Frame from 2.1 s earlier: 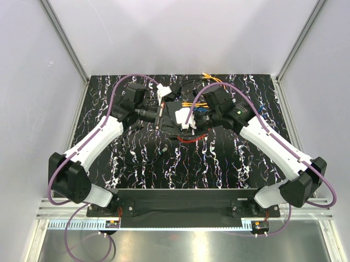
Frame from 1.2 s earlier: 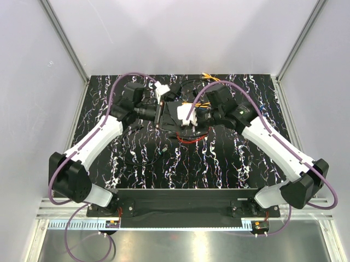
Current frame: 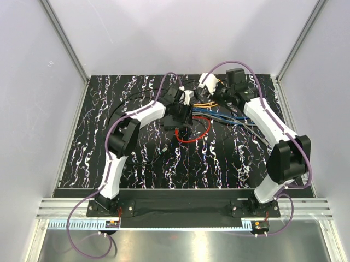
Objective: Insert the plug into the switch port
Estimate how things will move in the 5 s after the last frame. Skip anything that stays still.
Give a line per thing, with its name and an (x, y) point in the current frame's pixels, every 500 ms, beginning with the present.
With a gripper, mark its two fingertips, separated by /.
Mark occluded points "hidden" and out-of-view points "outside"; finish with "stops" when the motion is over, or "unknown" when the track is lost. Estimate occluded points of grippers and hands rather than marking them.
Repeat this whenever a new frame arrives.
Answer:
black network switch: (174, 116) (167, 114) (165, 112) stops
red ethernet cable: (194, 130) (180, 129) (179, 132) (179, 132) stops
long black ethernet cable: (209, 96) (207, 106) (206, 107) stops
left gripper: (192, 123)/(186, 125) (174, 134)/(167, 136) (161, 108)/(160, 111) (162, 107)/(161, 110) (162, 109)/(158, 112) (161, 110)/(155, 114) stops
right gripper: (208, 97)/(209, 100) (199, 117)/(201, 119) (188, 123)/(190, 125) (183, 122)/(186, 124) (181, 121)/(183, 123) (179, 120)/(181, 123) stops

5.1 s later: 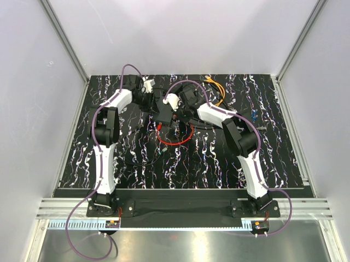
short black ethernet cable: (120, 150) (120, 150) (120, 150) (120, 150) (120, 150) (120, 150) (120, 150) (124, 140) (132, 128) (146, 134) (157, 139)
left gripper: (159, 111)/(154, 114) (159, 111)/(154, 114) (159, 111)/(154, 114) (157, 114)/(152, 117) (150, 119)/(144, 122) (143, 124)/(137, 127) (144, 127)/(138, 130) (132, 112)/(129, 114) (131, 89)/(129, 92) (153, 84)/(153, 87) (164, 88)/(164, 91)
right gripper: (177, 119)/(179, 122) (177, 119)/(179, 122) (176, 119)/(178, 122) (173, 120)/(176, 123) (170, 115)/(175, 120) (176, 108)/(184, 113) (185, 108)/(194, 113) (185, 107)/(196, 112) (184, 104)/(195, 109) (179, 91)/(185, 99) (170, 88)/(172, 98)

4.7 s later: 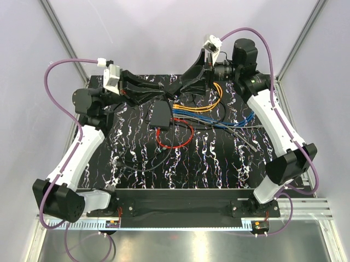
short black ethernet cable: (156, 139) (158, 139) (158, 132) (171, 130) (176, 131) (179, 133) (181, 134) (183, 134) (183, 134) (184, 134) (187, 139)
left gripper: (163, 87)/(162, 91) (165, 88)/(165, 92) (163, 86)/(162, 92) (156, 93)/(156, 98) (159, 98)/(159, 103) (165, 104)/(164, 108) (171, 108)/(169, 112) (174, 110)/(173, 113) (175, 110)/(174, 113) (176, 110)/(175, 113) (168, 104)/(166, 108)
right gripper: (176, 83)/(177, 94) (167, 92)/(169, 101) (164, 96)/(166, 100) (177, 103)/(180, 105) (180, 107)/(182, 109) (180, 110)/(183, 112) (181, 112)/(183, 115) (180, 112)/(182, 115) (180, 112)/(182, 115) (181, 113)/(183, 115) (187, 116)/(189, 118)

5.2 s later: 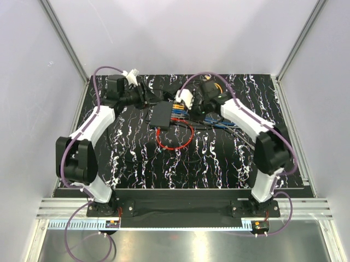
short black ethernet cable: (189, 142) (178, 143) (176, 143) (175, 144) (174, 144) (173, 144) (173, 145) (171, 145) (170, 145) stops
left gripper: (160, 99)/(159, 103) (159, 108)/(154, 112) (160, 110)/(154, 114) (160, 113)/(154, 117) (162, 114)/(155, 118) (162, 115)/(155, 119) (162, 116)/(155, 120) (163, 118)/(155, 121) (164, 119)/(156, 122) (165, 119)/(156, 123) (159, 116)/(152, 120)
right gripper: (191, 118)/(194, 120) (183, 121)/(186, 123) (180, 122)/(183, 124) (177, 123)/(180, 125) (176, 124)/(179, 125) (176, 124)/(178, 126) (175, 124)/(177, 125) stops

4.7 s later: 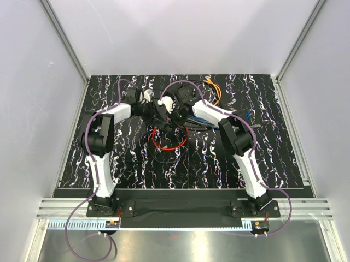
left gripper: (165, 120)/(156, 123) (154, 114)/(148, 117) (149, 111)/(144, 114) (150, 112)/(145, 116) (150, 112)/(145, 116) (151, 112)/(146, 116) (151, 112)/(147, 116) (152, 111)/(147, 115) (152, 111)/(148, 115) (153, 111)/(148, 115) (156, 113)/(150, 117)

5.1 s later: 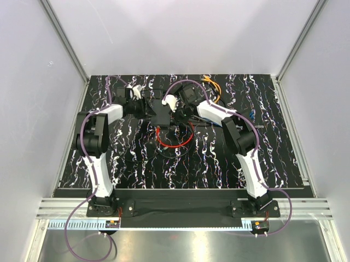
black cable with teal plugs: (134, 123) (134, 123) (134, 123) (134, 123) (134, 123) (136, 124) (146, 118) (155, 114) (162, 112) (160, 109) (186, 72)
left gripper: (156, 114)/(151, 118) (144, 121)/(140, 124) (137, 114)/(131, 115) (148, 151)/(138, 153) (155, 155)/(145, 157) (143, 165)/(139, 166) (156, 149)/(152, 150) (167, 133)/(165, 135) (171, 124)/(170, 127) (169, 121)/(168, 127) (149, 101)/(153, 112)
right gripper: (175, 120)/(178, 122) (166, 118)/(174, 125) (182, 104)/(191, 108) (193, 112)/(202, 115) (198, 112)/(208, 115) (199, 112)/(208, 115) (196, 111)/(205, 116) (190, 105)/(196, 111) (176, 109)/(177, 114) (170, 98)/(171, 101) (207, 35)/(208, 38)

